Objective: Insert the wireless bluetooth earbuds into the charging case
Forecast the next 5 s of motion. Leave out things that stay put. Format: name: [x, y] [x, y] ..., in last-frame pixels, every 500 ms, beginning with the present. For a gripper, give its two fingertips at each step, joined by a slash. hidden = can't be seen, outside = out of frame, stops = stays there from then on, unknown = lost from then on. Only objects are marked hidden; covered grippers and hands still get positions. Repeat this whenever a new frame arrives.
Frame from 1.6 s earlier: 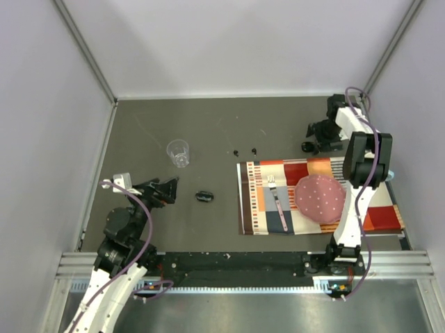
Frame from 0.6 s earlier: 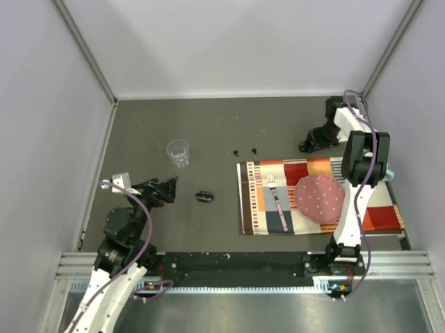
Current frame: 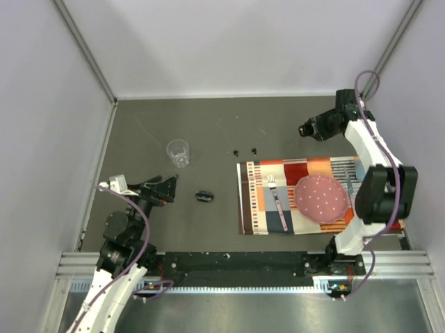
black charging case with gold rim: [305, 130] [286, 141] [268, 152] [252, 162] [249, 161] [247, 161] [246, 160] [246, 160] [236, 157] [227, 160] [233, 167]
robot's left gripper: [160, 176]/[176, 173] [174, 165]/[191, 165] [208, 157]/[228, 167] [223, 155]/[243, 168] [234, 155]/[251, 166] [238, 154]/[254, 164] [240, 154]/[253, 161] [247, 157]/[252, 160] [239, 158]/[244, 160] [225, 158]/[230, 163] [235, 165]/[239, 171]
robot's right gripper: [307, 127]/[310, 135] [281, 144]/[284, 152] [264, 155]/[266, 163] [254, 155]/[255, 162] [250, 154]/[252, 162] [248, 154]/[250, 162] [248, 154]/[250, 162] [248, 154]/[249, 162] [234, 154]/[238, 167] [231, 156]/[236, 168] [232, 162]/[235, 170]

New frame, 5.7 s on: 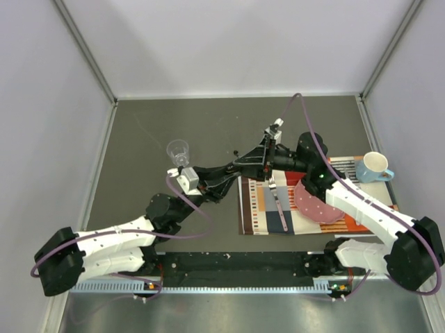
black charging case with gold rim: [232, 167] [232, 166] [232, 165] [231, 165] [231, 166] [224, 173] [229, 182] [230, 184] [228, 183] [222, 182] [220, 180]
robot's left gripper: [234, 165]/[238, 170] [234, 162]/[238, 167] [233, 161]/[239, 169] [234, 163]/[238, 167] [233, 165]/[237, 169] [220, 170]/[224, 175] [233, 180]/[236, 187] [232, 180]/[236, 187] [230, 181]/[233, 188] [226, 182]/[229, 189] [224, 180]/[228, 186]
robot's right gripper: [234, 164]/[234, 171] [234, 162]/[234, 169] [233, 162]/[234, 169] [233, 162]/[234, 169] [236, 161]/[241, 173] [247, 165]/[255, 160] [239, 181]/[247, 173] [235, 191]/[243, 181] [233, 185]/[242, 176] [228, 178]/[237, 172] [224, 183]/[230, 183]

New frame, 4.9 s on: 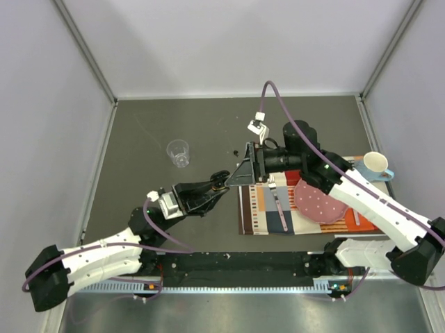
black charging case with gold rim: [220, 180] [219, 180] [219, 180] [218, 181] [211, 181] [202, 178] stops
robot's left gripper: [224, 180]/[227, 186] [223, 179]/[227, 186] [224, 179]/[227, 186] [225, 180]/[228, 186] [215, 181]/[219, 187] [206, 177]/[210, 183] stops
robot's right gripper: [225, 183]/[231, 182] [223, 183]/[224, 183] [223, 182]/[225, 182] [224, 183]/[227, 183] [232, 181]/[240, 177] [261, 155]/[279, 162] [270, 157]/[291, 167] [287, 164]/[311, 174] [287, 154]/[314, 161] [277, 155]/[302, 159] [279, 164]/[299, 167]

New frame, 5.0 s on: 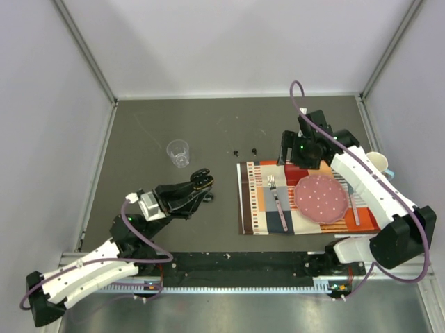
black earbud: [254, 151] [254, 151] [254, 151] [254, 151] [254, 151] [254, 151] [254, 151] [255, 150] [255, 150] hidden [250, 138]
robot's right gripper: [279, 163]/[300, 166] [270, 159]/[285, 162] [256, 146]/[268, 147] [250, 144]/[260, 145] [252, 150]/[259, 150] [252, 151]/[258, 151] [253, 151]/[258, 151] [254, 151]/[258, 151] [256, 151]/[257, 151] [260, 125]/[261, 125] [246, 139]/[248, 138]

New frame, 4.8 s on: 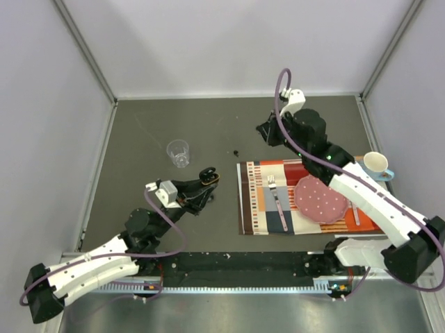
black earbud: [258, 129] [237, 153] [219, 171] [213, 175] [213, 174] [213, 173] [213, 173] [213, 174] [212, 174] [211, 175] hidden
robot's right gripper: [259, 127]/[260, 126] [235, 152]/[236, 150] [217, 170]/[218, 169] [214, 171]/[215, 170] [214, 170]/[215, 168] [215, 170]/[216, 168] [215, 170]/[216, 168] [215, 171]/[216, 169] [215, 172]/[216, 170] stops

